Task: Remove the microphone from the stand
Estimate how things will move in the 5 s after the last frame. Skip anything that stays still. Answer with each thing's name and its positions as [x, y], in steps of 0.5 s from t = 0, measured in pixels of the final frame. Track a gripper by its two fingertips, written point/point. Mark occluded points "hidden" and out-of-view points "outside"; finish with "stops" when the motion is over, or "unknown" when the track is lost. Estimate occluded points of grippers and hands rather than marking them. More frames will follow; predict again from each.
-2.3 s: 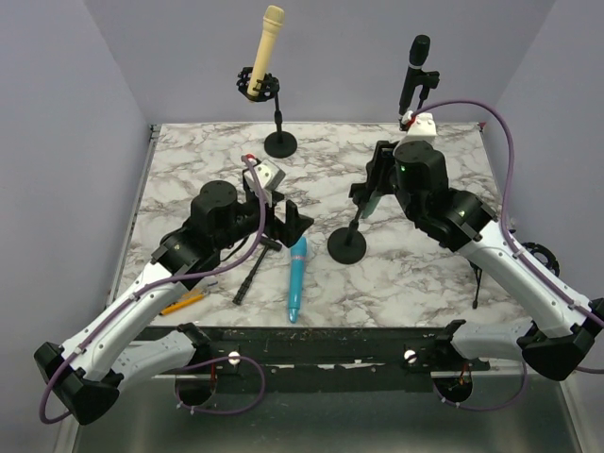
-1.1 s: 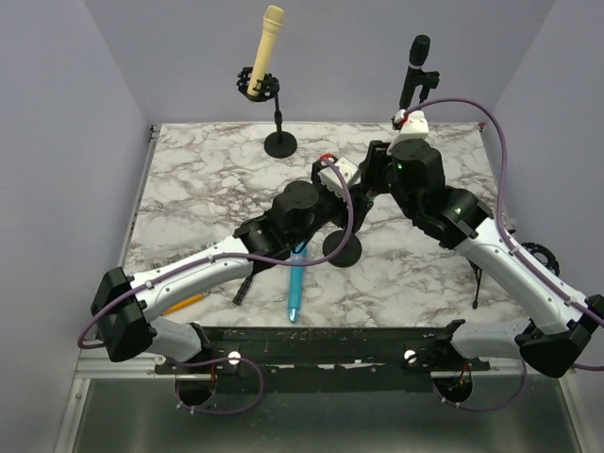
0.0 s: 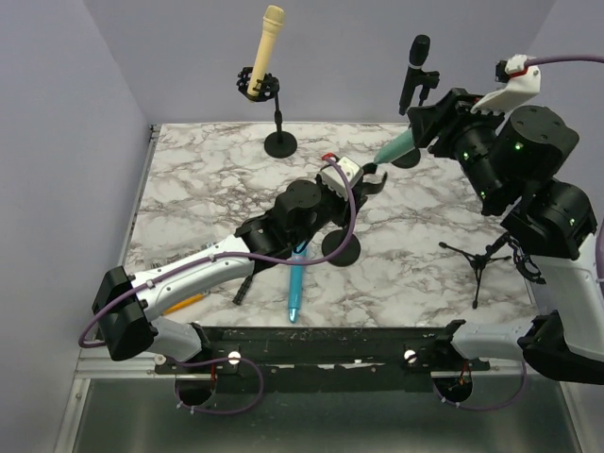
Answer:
green microphone: [415, 137] [352, 171] [292, 217] [279, 250] [276, 268] [286, 266] [291, 264] stops
blue microphone: [297, 277] [297, 277] [297, 277] [297, 277] [299, 277] [307, 278] [312, 278] stops
robot's left gripper: [353, 187]/[366, 197] [324, 185]/[356, 209] [223, 180]/[264, 198] [172, 195]/[219, 202] [171, 195]/[218, 202] [174, 196]/[220, 202] [178, 195]/[224, 202] [185, 194]/[231, 202] [192, 193]/[236, 203] [237, 195]/[276, 212] [281, 198]/[313, 210]
robot's right gripper: [412, 109]/[435, 110] [365, 118]/[386, 116] [273, 192]/[291, 186] [256, 233]/[272, 229] [260, 241]/[276, 237] [270, 236]/[287, 233] [272, 236]/[295, 232] [262, 219]/[289, 211] [306, 223]/[333, 206] [338, 224]/[367, 215] [343, 218]/[365, 215]

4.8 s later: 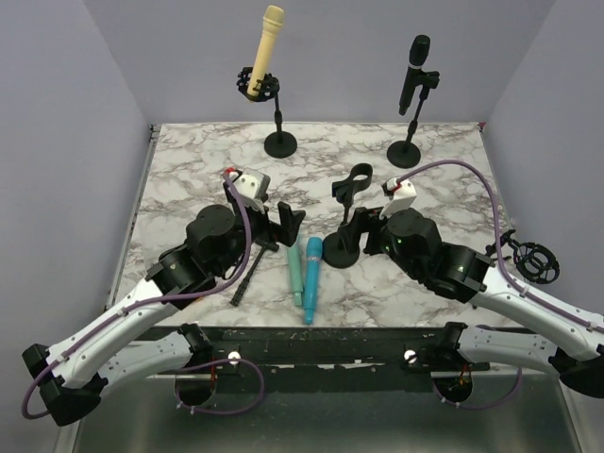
black round-base stand with ring clip: [345, 220] [345, 220] [345, 220] [345, 220] [344, 220] [343, 223] [343, 226] [343, 230] [338, 233] [332, 237] [329, 238]
robot's left gripper: [269, 196]/[304, 211] [288, 197]/[318, 209] [279, 172]/[311, 191] [257, 185]/[291, 206] [250, 181]/[285, 201] [251, 181]/[286, 201] stops
robot's right gripper: [341, 227]/[369, 222] [341, 224]/[363, 220] [348, 177]/[379, 180] [345, 186]/[371, 188] [338, 183]/[361, 186] [332, 192]/[351, 198] [336, 195]/[353, 203] [340, 214]/[354, 221] [337, 213]/[367, 220] [332, 227]/[363, 217] [322, 212]/[355, 203]

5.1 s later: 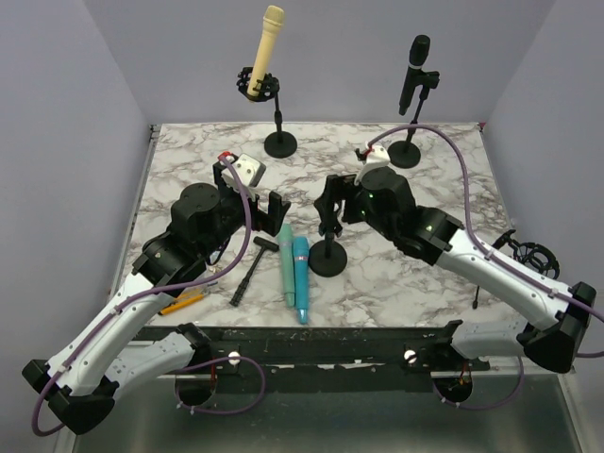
black microphone: [413, 73] [413, 73] [413, 73] [413, 73] [413, 73] [413, 73] [413, 73] [413, 73] [413, 73] [413, 73] [397, 68]
black round-base stand with ring clip: [328, 238] [328, 238] [341, 229] [416, 185] [466, 187] stops
robot's right gripper: [317, 202]/[351, 196] [320, 212]/[346, 212] [340, 205]/[357, 205] [426, 154]/[443, 159] [479, 157]/[493, 165] [467, 150]/[493, 165] [464, 129]/[496, 145] [428, 98]/[456, 106] [420, 101]/[440, 106] [414, 112]/[427, 114] [405, 108]/[410, 109]

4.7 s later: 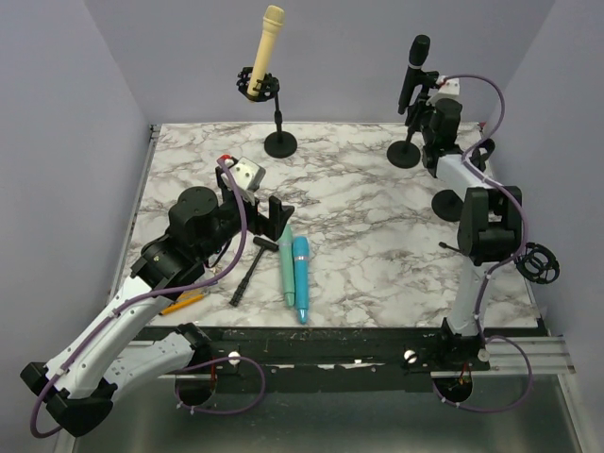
black microphone: [413, 73] [402, 69] [393, 92] [360, 139] [352, 152] [351, 155] [354, 157] stops
black round-base stand with spring clamp: [412, 124] [407, 121] [394, 142] [366, 185] [360, 196] [360, 198] [361, 198] [362, 198] [363, 200] stops
robot's left gripper: [260, 186]/[294, 207] [261, 186]/[295, 207] [261, 186]/[295, 207] [261, 186]/[295, 206] [264, 187]/[297, 207] [278, 194]/[307, 217] [291, 172]/[322, 187] [310, 169]/[343, 178] [330, 152]/[366, 161] [340, 139]/[374, 148] [357, 141]/[370, 153]
robot's right gripper: [409, 108]/[420, 109] [411, 108]/[412, 108] [396, 128]/[398, 128] [365, 177]/[366, 176] [354, 202]/[370, 199] [361, 196]/[393, 193] [387, 146]/[412, 139] [377, 163]/[386, 142] [376, 167]/[376, 144] [369, 172]/[369, 153] [368, 173]/[373, 149]

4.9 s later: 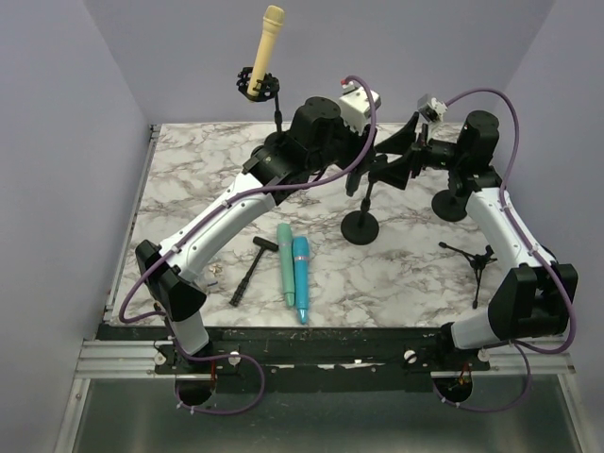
black microphone: [359, 160] [354, 158] [350, 152] [330, 139] [309, 162] [321, 241] [319, 266] stops
black round-base stand with spring clamp: [365, 204] [359, 203] [356, 202] [355, 199] [355, 195] [356, 193] [357, 193] [357, 193] [357, 193] [366, 178] [398, 157]
robot's left gripper: [357, 141]/[372, 151] [354, 141]/[365, 154] [355, 137]/[366, 151] [332, 112]/[348, 124] [297, 156]/[314, 160] [318, 230]/[332, 230] [320, 240]/[334, 239] [319, 242]/[333, 241] [318, 239]/[339, 238] [315, 213]/[339, 215] [273, 160]/[307, 172]
robot's right gripper: [370, 173]/[374, 149] [358, 178]/[364, 156] [357, 168]/[359, 161] [356, 167]/[360, 158] [361, 158]/[367, 150] [364, 159]/[371, 151] [365, 158]/[371, 150] [365, 157]/[371, 150] [365, 157]/[371, 149] [381, 137]/[391, 134] [414, 113]/[426, 115]

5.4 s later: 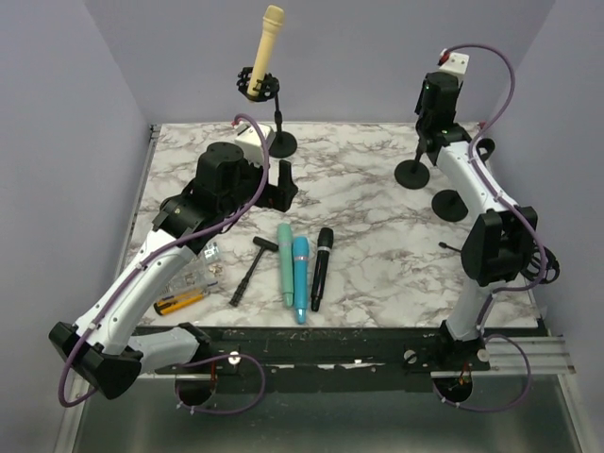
black round-base stand with spring clamp: [419, 143] [443, 143] stops
robot's left gripper: [262, 176]/[296, 188] [257, 171]/[292, 182] [256, 170]/[292, 182] [253, 170]/[289, 180] [250, 172]/[287, 180] [242, 172]/[277, 176] [229, 111]/[258, 104] [238, 56]/[267, 56] [242, 49]/[271, 52] [245, 46]/[270, 48] [254, 44]/[264, 45]
robot's right gripper: [432, 97]/[445, 100] [457, 96]/[469, 100] [442, 95]/[476, 105] [442, 80]/[477, 95] [326, 185]/[353, 189] [338, 192]/[365, 193] [340, 194]/[367, 193] [340, 193]/[368, 192] [337, 196]/[365, 195] stops

